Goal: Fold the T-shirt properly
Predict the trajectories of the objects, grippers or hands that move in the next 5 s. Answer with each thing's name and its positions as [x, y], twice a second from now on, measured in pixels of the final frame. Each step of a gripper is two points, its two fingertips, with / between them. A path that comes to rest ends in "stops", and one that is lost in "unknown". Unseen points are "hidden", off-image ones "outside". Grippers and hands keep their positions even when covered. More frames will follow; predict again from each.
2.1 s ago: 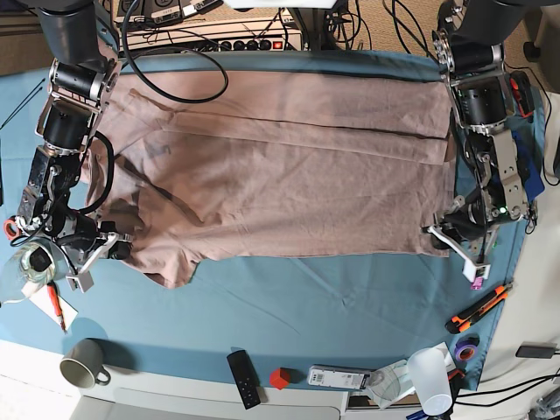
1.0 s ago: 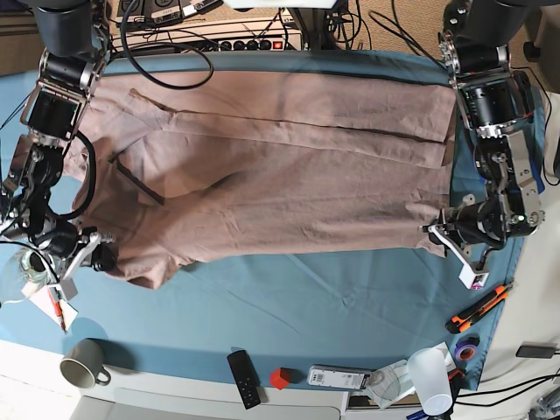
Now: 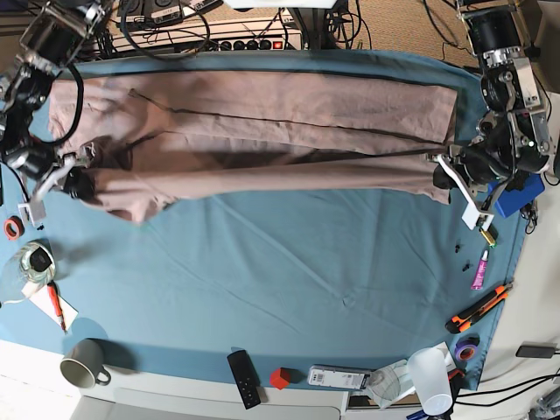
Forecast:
dusty pink T-shirt: [248, 134] [249, 131] [251, 128] [253, 125] [251, 122] [250, 121] [250, 121] [250, 121] [245, 121] [233, 121] [206, 121]
robot's left gripper: [437, 187]/[436, 187] [436, 173]/[435, 173] [434, 156]/[433, 155] [435, 156]/[433, 156] [434, 146]/[432, 145] [444, 147]/[440, 146] [450, 147]/[429, 142] [436, 137]/[419, 135] [418, 132]/[415, 132] [399, 138]/[396, 136] [333, 108]/[330, 105]
robot's right gripper: [94, 190]/[93, 190] [93, 148]/[91, 148] [95, 130]/[94, 131] [111, 108]/[109, 108] [101, 94]/[99, 94] [97, 90]/[95, 90] [102, 89]/[92, 92] [102, 89]/[92, 92] [102, 91]/[92, 94] stops

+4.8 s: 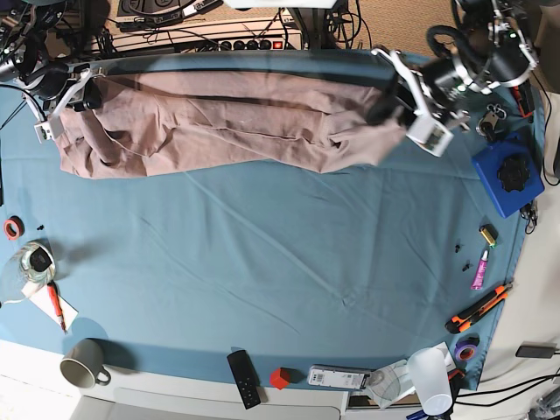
dusty pink T-shirt: [220, 121] [188, 121] [180, 122] [178, 122] [176, 122] [175, 122] [175, 122] [175, 122] [175, 122] [175, 122] [156, 128]
robot's left gripper: [372, 125]/[368, 123] [270, 106]/[267, 103] [216, 117]/[213, 114] [204, 125]/[189, 103] [210, 136]/[189, 111] [251, 133]/[250, 132] [247, 121]/[246, 120] stops
robot's right gripper: [102, 95]/[92, 97] [102, 95]/[92, 98] [101, 95]/[91, 98] [101, 97]/[91, 100] [101, 98]/[91, 100] [48, 137]/[38, 137] [2, 137]/outside [10, 129]/outside [26, 138]/[16, 130] [81, 129]/[72, 122] [99, 133]/[91, 127]

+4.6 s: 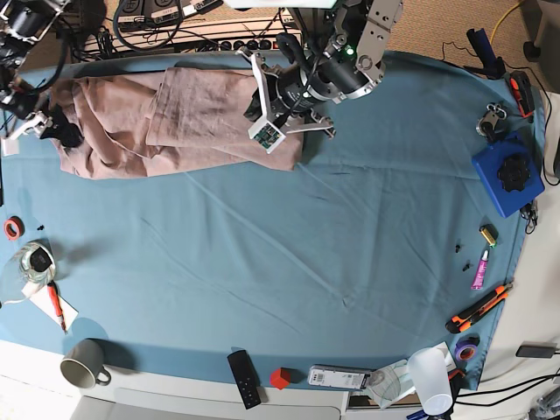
dusty pink T-shirt: [175, 122] [153, 129] [131, 137] [109, 144] [112, 144] [128, 152] [149, 145] [152, 144] stops
robot's left gripper: [246, 118]/[245, 117] [246, 118]/[245, 117] [246, 118]/[245, 117] [236, 110]/[235, 109] [241, 103]/[240, 102] [241, 99]/[240, 98] [241, 97]/[240, 96] [241, 98]/[239, 97] [242, 99]/[241, 98] [240, 103]/[239, 102] [240, 103]/[239, 102]
robot's right gripper: [87, 133]/[79, 126] [102, 134]/[94, 128] [105, 137]/[104, 136] [41, 172]/[39, 171] [54, 162]/[52, 162] [90, 187]/[87, 188] [140, 162]/[137, 164] [152, 165]/[145, 171] [132, 167]/[125, 173] [141, 175]/[135, 183] [130, 173]/[123, 179]

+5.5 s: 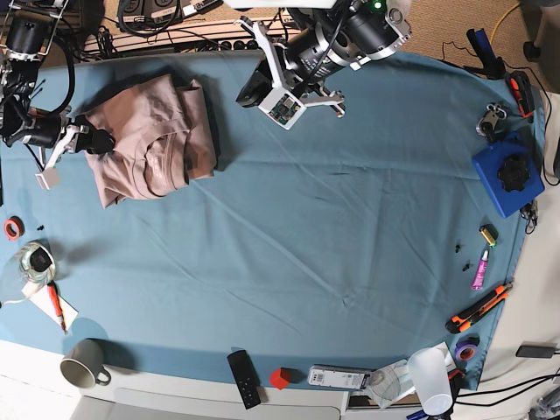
robot's left gripper: [240, 103]/[239, 102] [240, 103]/[239, 102] [246, 106]/[244, 105] [311, 138]/[310, 138] [421, 141]/[420, 141] [466, 97]/[464, 96] [456, 37]/[455, 37] outside outside [420, 5]/[419, 5] [409, 2]/[408, 2]
robot's right gripper: [115, 135]/[110, 136] [109, 159]/[104, 161] [152, 159]/[147, 160] [118, 174]/[118, 174] [91, 174]/[91, 174] [110, 117]/[110, 117] [125, 33]/[124, 34] outside outside outside [192, 3]/[192, 3]

